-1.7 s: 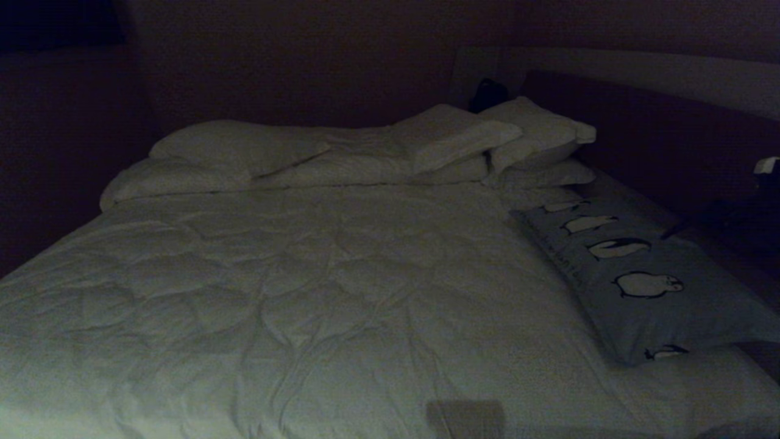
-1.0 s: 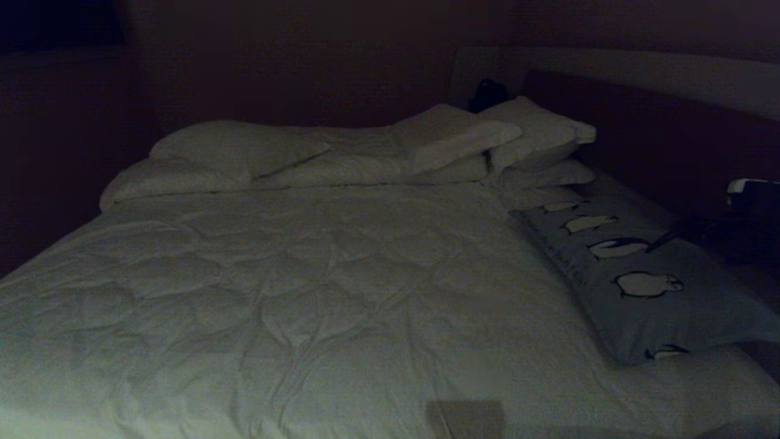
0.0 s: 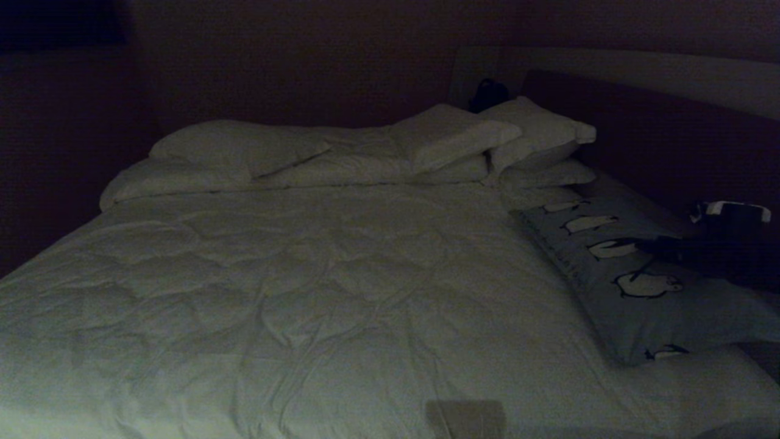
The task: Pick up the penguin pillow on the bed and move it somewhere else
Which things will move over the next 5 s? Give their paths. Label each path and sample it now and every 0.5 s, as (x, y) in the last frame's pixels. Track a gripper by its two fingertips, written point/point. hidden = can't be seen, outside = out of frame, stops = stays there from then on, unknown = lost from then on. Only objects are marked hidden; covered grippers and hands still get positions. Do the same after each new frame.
blue penguin pillow: (636, 268) (635, 272) (634, 276) (633, 278) (633, 278) (633, 277) (634, 269) (639, 254) (646, 235) (645, 214) (625, 197)
robot's right gripper: (628, 238)/(672, 247) (612, 258)/(654, 266) (602, 275)/(642, 282) (598, 280)/(639, 286) (598, 281)/(638, 288) (608, 281)/(629, 284) (623, 264)/(629, 265) (636, 235)/(640, 236) (651, 200)/(652, 200) (650, 165)/(652, 166) (629, 144)/(631, 144)

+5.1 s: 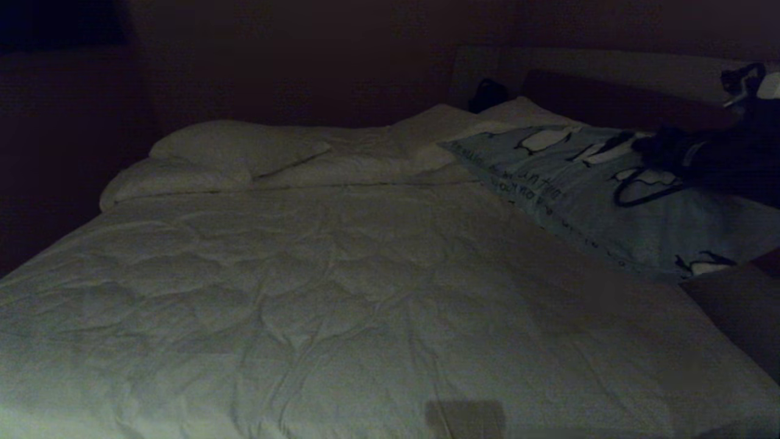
blue penguin pillow: (620, 193) (613, 193) (612, 195) (605, 195) (604, 200) (601, 204) (599, 205) (597, 205) (595, 207) stops
robot's right gripper: (627, 140)/(628, 141) (620, 135)/(622, 135) (620, 135)/(621, 135) (619, 135)/(620, 135) (616, 139)/(617, 140) (613, 140)/(615, 141) (610, 142)/(612, 142) (607, 143)/(609, 144) stops

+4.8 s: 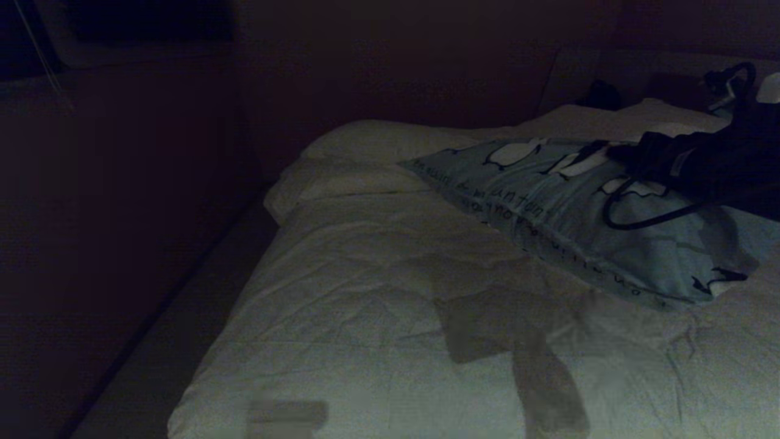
blue penguin pillow: (594, 211) (593, 210) (581, 217) (539, 233) (478, 251) (431, 268) (406, 281) (383, 299) (374, 321) (383, 329) (390, 329)
robot's right gripper: (603, 148)/(604, 148) (604, 147)/(605, 147) (597, 149)/(599, 149) (556, 161)/(558, 161) (480, 182)/(482, 183) (426, 213)/(427, 213) (394, 223)/(395, 223) (374, 231)/(376, 231) (353, 271)/(363, 267) (348, 281)/(383, 267) (385, 209)/(439, 197)

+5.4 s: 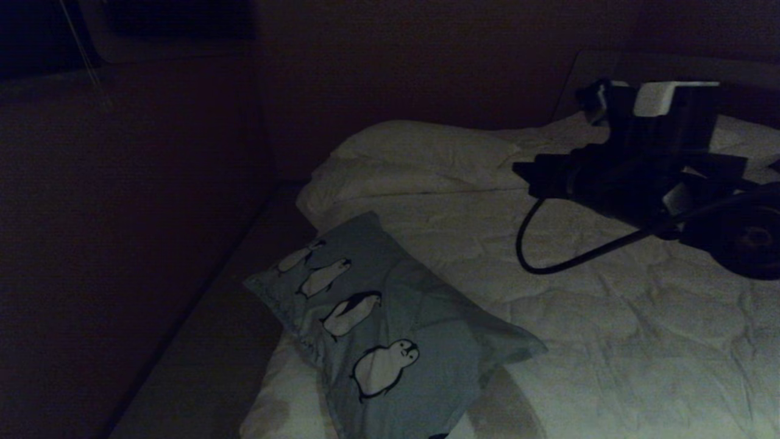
robot's right gripper: (508, 162)/(547, 162) (623, 170)/(624, 170) outside outside outside outside outside outside outside outside outside

